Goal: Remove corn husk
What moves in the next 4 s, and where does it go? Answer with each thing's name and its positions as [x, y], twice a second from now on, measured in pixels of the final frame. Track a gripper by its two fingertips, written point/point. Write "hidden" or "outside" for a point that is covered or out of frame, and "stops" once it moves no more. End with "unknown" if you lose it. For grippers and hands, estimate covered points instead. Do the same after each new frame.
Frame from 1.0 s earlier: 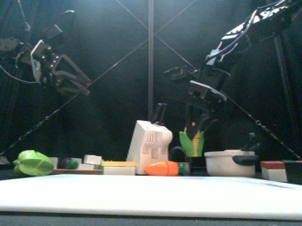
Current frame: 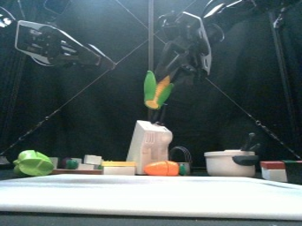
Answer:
toy corn with green husk: [158, 90] [160, 94] [161, 95] [161, 96] stops
left gripper: [115, 65]/[113, 68] [143, 67]/[129, 67] [154, 69]/[146, 71] [154, 74]/[149, 76] [155, 80]/[152, 81] [156, 82]/[153, 84] stops
right gripper: [157, 83]/[167, 84] [160, 86]/[169, 88] [160, 87]/[169, 89] stops

